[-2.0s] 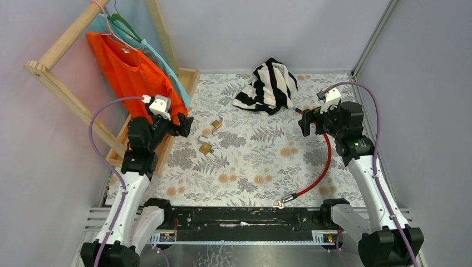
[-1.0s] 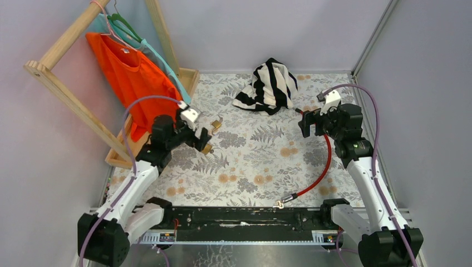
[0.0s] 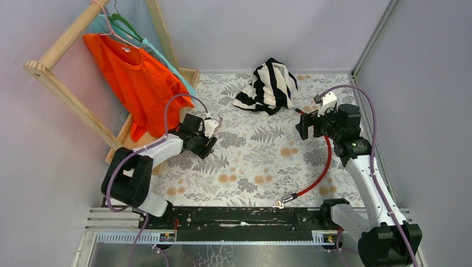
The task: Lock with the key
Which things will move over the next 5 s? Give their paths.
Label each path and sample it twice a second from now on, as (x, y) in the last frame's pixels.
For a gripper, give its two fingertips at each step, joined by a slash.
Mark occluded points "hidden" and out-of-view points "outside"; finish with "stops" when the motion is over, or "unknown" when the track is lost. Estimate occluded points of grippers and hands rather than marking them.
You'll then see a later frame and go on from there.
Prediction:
brass padlock: (204, 147) hidden (221, 130) (237, 117) (240, 119) (240, 119) (242, 123) (247, 134) (252, 147) stops
small key: (212, 151) (212, 151) (227, 136) (243, 125) (246, 126) (246, 126) (246, 126) hidden hidden hidden hidden
robot's left gripper: (200, 146)/(210, 155) (203, 149)/(210, 154) (219, 125)/(225, 132) (236, 120)/(242, 128) (237, 120)/(243, 128) (237, 121)/(244, 128) (238, 123)/(244, 130) (236, 125)/(241, 145) (246, 130)/(244, 151) (247, 141)/(246, 149) (247, 145)/(247, 146)
robot's right gripper: (296, 125)/(315, 117) (295, 126)/(313, 117) (264, 123)/(276, 115) (244, 118)/(251, 113) (242, 120)/(247, 118) (241, 121)/(243, 120) (242, 121)/(242, 121) (253, 135)/(253, 134) (255, 147)/(255, 145) stops

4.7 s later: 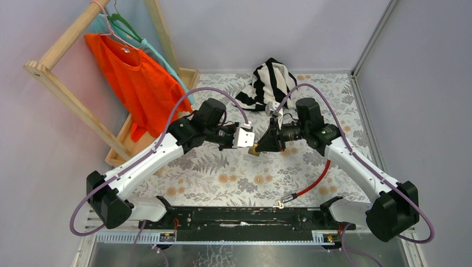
brass padlock: (252, 149) (254, 148) (255, 147) (255, 147) (255, 148) (256, 145) (255, 142) stops
robot's right gripper: (255, 149)/(255, 147) (256, 146)/(257, 144) (258, 146)/(258, 144) (259, 147)/(259, 145) (259, 147)/(259, 145) (259, 148)/(259, 145) (261, 147)/(265, 130) (259, 145)/(261, 132) (257, 147)/(258, 137) (257, 145)/(257, 141) (257, 146)/(257, 142)

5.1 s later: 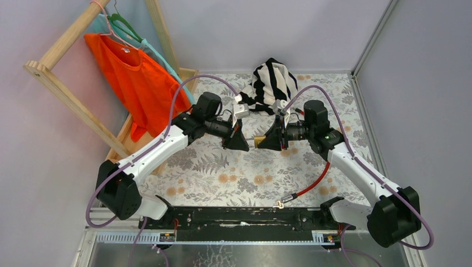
brass padlock: (257, 142) (258, 143) (259, 145) (260, 140) (260, 137) (259, 140) (257, 142) (257, 142) (251, 141) (236, 142) (223, 137)
small key: hidden hidden hidden hidden hidden (269, 141) (268, 141) (267, 142) (267, 142) (266, 144) (244, 159)
robot's left gripper: (251, 150)/(251, 150) (253, 152)/(253, 152) (254, 154)/(255, 154) (258, 149)/(258, 149) (259, 147)/(259, 147) (257, 149)/(257, 149) (252, 148)/(252, 148) (251, 148)/(251, 148) (251, 147)/(251, 147) (232, 147)/(232, 147) (211, 142)/(211, 142)
robot's right gripper: (257, 146)/(257, 143) (257, 147)/(258, 144) (257, 149)/(258, 147) (257, 144)/(257, 142) (258, 142)/(259, 139) (261, 148)/(265, 130) (265, 146)/(266, 135) (265, 145)/(265, 142) (266, 142)/(266, 142) (269, 143)/(269, 143) (241, 170)/(241, 170)

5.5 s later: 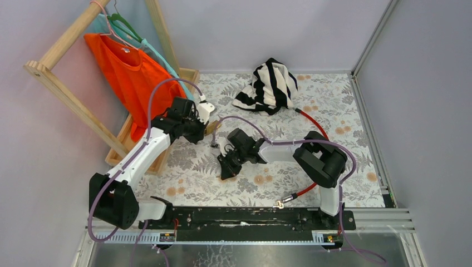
brass padlock: (209, 130) (211, 140) (219, 154) (221, 160) stops
robot's left gripper: (203, 137)/(203, 138) (205, 141)/(206, 141) (215, 165)/(215, 165) (217, 169)/(217, 169) (214, 165)/(217, 170) (204, 145)/(213, 156) (211, 124)/(220, 131) (211, 120)/(221, 127) (210, 122)/(219, 128) (212, 123)/(218, 127) (218, 112)/(223, 118)
robot's right gripper: (222, 179)/(223, 178) (236, 168)/(241, 158) (255, 159)/(264, 143) (268, 154)/(278, 140) (273, 151)/(284, 139) (271, 152)/(282, 139) (271, 151)/(282, 137) (271, 151)/(282, 138) (271, 151)/(281, 138) (271, 152)/(281, 138) (263, 135)/(273, 123)

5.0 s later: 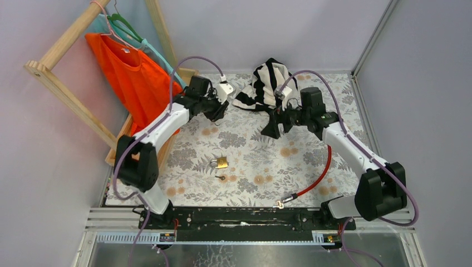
smaller brass padlock: (219, 117) hidden hidden hidden (256, 118) (256, 118) (257, 119) (256, 120) (256, 122) (255, 126) (254, 127)
robot's left gripper: (220, 110)/(225, 116) (244, 116)/(246, 125) (244, 118)/(246, 127) (243, 118)/(246, 127) (241, 114)/(247, 132) (242, 119)/(246, 131) (251, 131)/(252, 138) (255, 135)/(255, 136) (254, 134)/(254, 134) stops
robot's right gripper: (261, 132)/(271, 122) (250, 115)/(256, 111) (243, 121)/(247, 119) (242, 123)/(242, 123) (251, 120)/(252, 119) (256, 118)/(257, 117) (256, 121)/(257, 120) (256, 123)/(256, 121) (255, 123)/(257, 118) (258, 126)/(262, 116) (255, 133)/(256, 126)

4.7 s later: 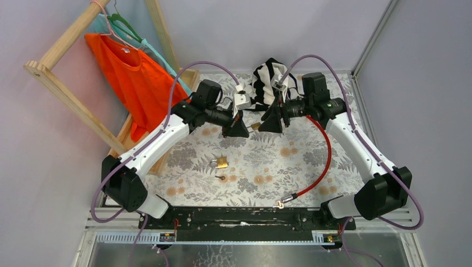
robot's right gripper: (258, 129)/(261, 119) (255, 131)/(255, 128) (254, 131)/(255, 128) (253, 132)/(253, 130) (252, 135)/(253, 132) (251, 136)/(252, 134) (254, 139)/(256, 130) (262, 132)/(266, 118) (262, 129)/(263, 124) stops

